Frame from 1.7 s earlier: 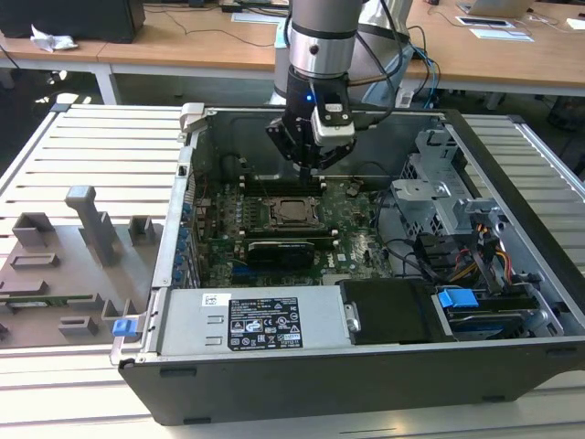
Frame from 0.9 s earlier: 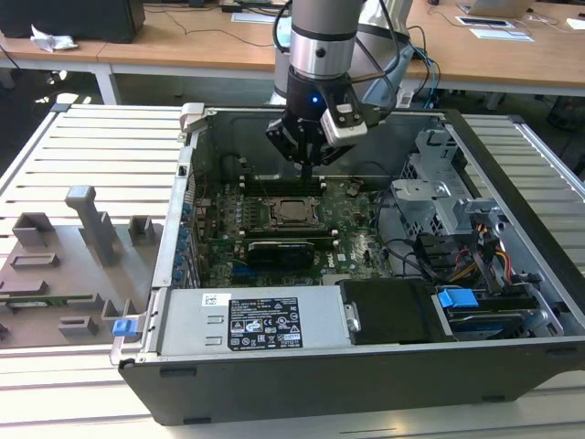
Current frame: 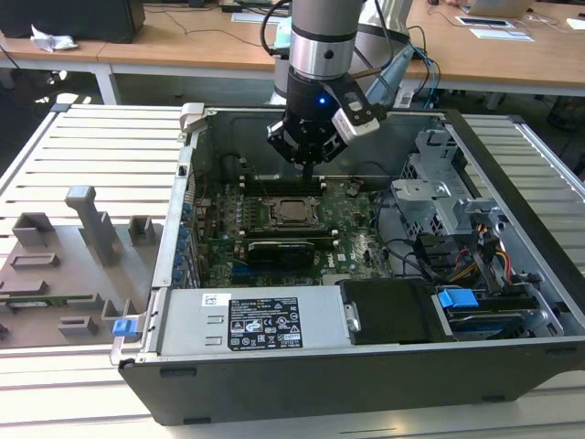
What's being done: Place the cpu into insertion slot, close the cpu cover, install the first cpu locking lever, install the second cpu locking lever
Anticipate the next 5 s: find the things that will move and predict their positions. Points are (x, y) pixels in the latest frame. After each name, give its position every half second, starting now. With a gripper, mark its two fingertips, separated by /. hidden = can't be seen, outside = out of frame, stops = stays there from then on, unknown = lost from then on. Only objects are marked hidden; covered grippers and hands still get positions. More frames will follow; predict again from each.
first metal cpu locking lever: (263, 187) (263, 187) (263, 187) (263, 187) (263, 187) (263, 187) (265, 186) (279, 188) (289, 189) stops
gripper: (306, 182)/(305, 182) (296, 181)/(295, 181) (274, 181)/(273, 181) (254, 182)/(254, 182) (248, 180)/(248, 180) (247, 174)/(247, 174) (257, 174)/(256, 174) (268, 175)/(268, 175) (268, 176)/(268, 176) (269, 180)/(268, 180) (269, 186)/(269, 186)

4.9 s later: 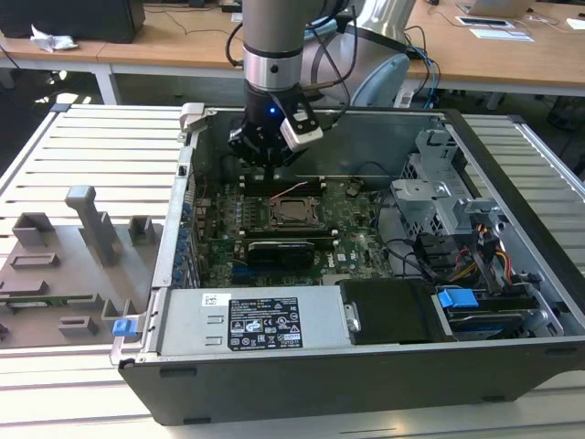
second metal cpu locking lever: (319, 214) (319, 214) (319, 214) (319, 214) (312, 215) (295, 217) stops
gripper: (269, 185)/(268, 185) (271, 190)/(271, 190) (278, 193)/(278, 193) (279, 192)/(279, 192) (285, 193)/(284, 193) (294, 194)/(294, 194) (297, 197)/(297, 197) (300, 198)/(300, 198) (302, 196)/(301, 196) (303, 199)/(302, 199) (304, 209)/(304, 209)

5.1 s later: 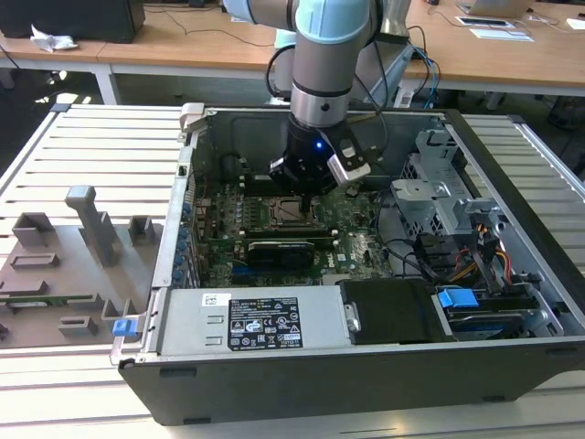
gripper: (304, 211)/(304, 211) (305, 207)/(305, 207) (306, 198)/(306, 198) (308, 188)/(307, 188) (308, 185)/(308, 185) (308, 185)/(308, 185) (309, 185)/(309, 185) (310, 189)/(309, 189) (311, 200)/(311, 200) (311, 198)/(310, 198) (305, 207)/(305, 207)

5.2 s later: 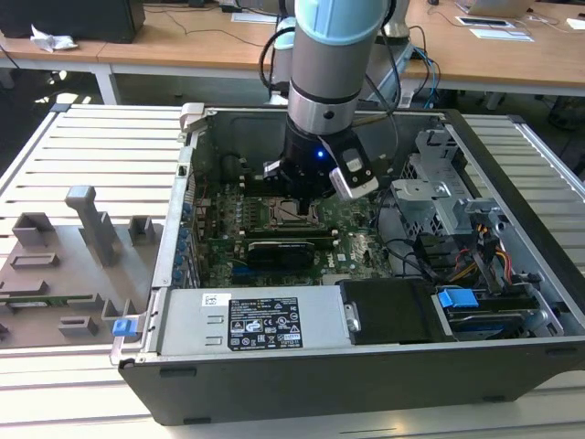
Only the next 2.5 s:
gripper: (303, 211)/(303, 211) (297, 217)/(297, 217) (286, 225)/(286, 225) (274, 227)/(274, 227) (271, 228)/(271, 228) (267, 228)/(267, 228)

